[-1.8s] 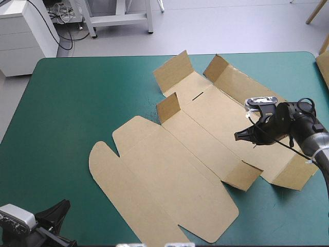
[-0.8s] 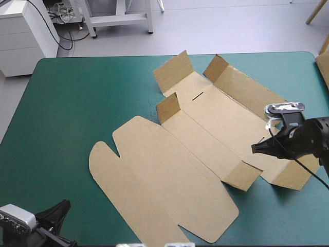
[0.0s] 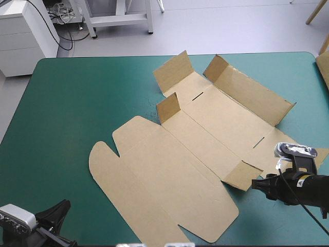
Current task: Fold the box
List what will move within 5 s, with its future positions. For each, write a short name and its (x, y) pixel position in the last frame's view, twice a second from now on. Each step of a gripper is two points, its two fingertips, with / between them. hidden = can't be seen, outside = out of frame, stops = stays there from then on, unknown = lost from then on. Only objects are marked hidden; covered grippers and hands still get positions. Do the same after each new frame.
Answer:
brown cardboard box: (205, 150) (205, 150) (205, 150) (205, 150) (205, 150) (205, 150) (201, 152) (196, 149) (191, 145) (172, 161) (159, 170)
right gripper: (260, 180)/(268, 197) (251, 177)/(258, 193) (248, 170)/(252, 186) (244, 170)/(246, 181) (239, 169)/(241, 177) (237, 170)/(239, 174) (244, 150)/(246, 154) (237, 130)/(239, 133) (226, 110)/(228, 113) (192, 116)/(194, 119) (169, 122)/(170, 126)

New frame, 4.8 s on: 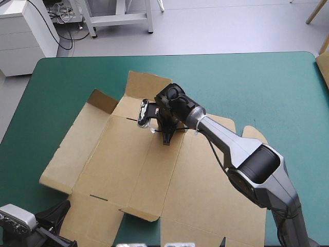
left gripper: (68, 202)/(70, 206) (68, 202)/(70, 206) (68, 202)/(70, 206) (68, 202)/(70, 206) (68, 202)/(70, 206) (68, 202)/(70, 206) (66, 202)/(72, 206) (60, 199)/(80, 207) (64, 183)/(89, 193) (67, 156)/(93, 162) (65, 146)/(86, 152)
right gripper: (172, 125)/(172, 128) (166, 118)/(166, 122) (166, 98)/(165, 114) (179, 77)/(183, 95) (210, 122)/(213, 134) (241, 167)/(243, 173) (254, 193)/(256, 196) stops

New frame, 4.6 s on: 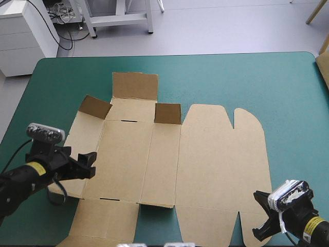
brown cardboard box: (162, 168) (162, 168) (162, 168) (163, 168) (166, 168) (165, 163) (164, 159) (171, 164) (178, 170) (180, 173) (181, 176)
left gripper: (68, 149)/(95, 154) (63, 145)/(83, 151) (59, 141)/(71, 147) (68, 153)/(77, 158) (82, 162)/(86, 165) (94, 136)/(97, 139) (108, 109)/(111, 112) (128, 111)/(129, 115) (147, 113)/(148, 117) (151, 119)/(151, 124) (151, 127)/(151, 131)
right gripper: (255, 193)/(257, 196) (255, 192)/(257, 196) (256, 192)/(257, 195) (256, 192)/(258, 195) (257, 191)/(259, 194) (258, 190)/(259, 193) (258, 190)/(259, 193) (259, 189)/(261, 192) (261, 187)/(262, 190) (268, 184)/(261, 189) (277, 179)/(262, 185)

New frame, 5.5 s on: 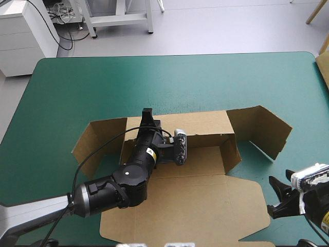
right gripper: (287, 172)/(270, 178) (281, 141)/(281, 145) (268, 120)/(269, 123) (254, 99)/(257, 102) (248, 94)/(251, 98) (248, 103)/(251, 107) (248, 112)/(250, 116) (245, 131)/(247, 135) (240, 151)/(242, 155) (228, 155)/(230, 159) (220, 154)/(223, 158)

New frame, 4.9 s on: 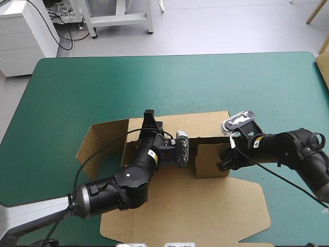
brown cardboard box: (177, 180) (177, 181) (179, 179) (183, 175) (188, 171) (191, 168) (195, 166) (196, 167) (196, 167) (196, 167) (196, 164)
left gripper: (156, 135)/(156, 139) (158, 129)/(156, 146) (169, 140)/(164, 162) (168, 128)/(164, 160) (144, 127)/(143, 158) (110, 150)/(109, 168) (75, 172)/(76, 178) (65, 182)/(67, 184) (62, 185)/(64, 188) (63, 187)/(65, 189) (63, 190)/(65, 193)
right gripper: (220, 154)/(222, 159) (220, 153)/(226, 157) (217, 143)/(222, 145) (222, 134)/(227, 136) (227, 126)/(231, 127) (225, 118)/(229, 118) (223, 110)/(227, 109) (221, 91)/(235, 91) (226, 77)/(233, 90) (222, 114)/(238, 110) (227, 111)/(232, 110)

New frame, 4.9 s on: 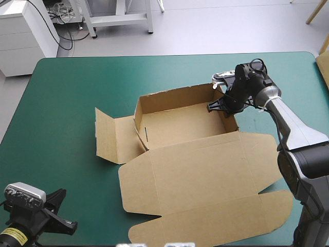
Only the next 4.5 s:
brown cardboard box: (194, 167) (204, 148) (205, 132) (206, 131) (206, 131) (207, 132) (207, 132) (207, 132) (206, 135) (205, 138)
left gripper: (63, 190)/(65, 193) (63, 190)/(65, 193) (62, 186)/(83, 196) (57, 171)/(82, 179) (50, 124)/(78, 128) (31, 102)/(48, 106) (45, 106)/(53, 111) (85, 113)/(88, 118) (104, 105)/(106, 110) (120, 98)/(121, 102)
right gripper: (226, 114)/(230, 113) (238, 94)/(242, 94) (254, 84)/(258, 84) (259, 84)/(263, 84) (259, 84)/(263, 84) (259, 84)/(263, 84) (259, 84)/(263, 84) (259, 84)/(263, 84) (253, 85)/(257, 85) (247, 85)/(251, 85)

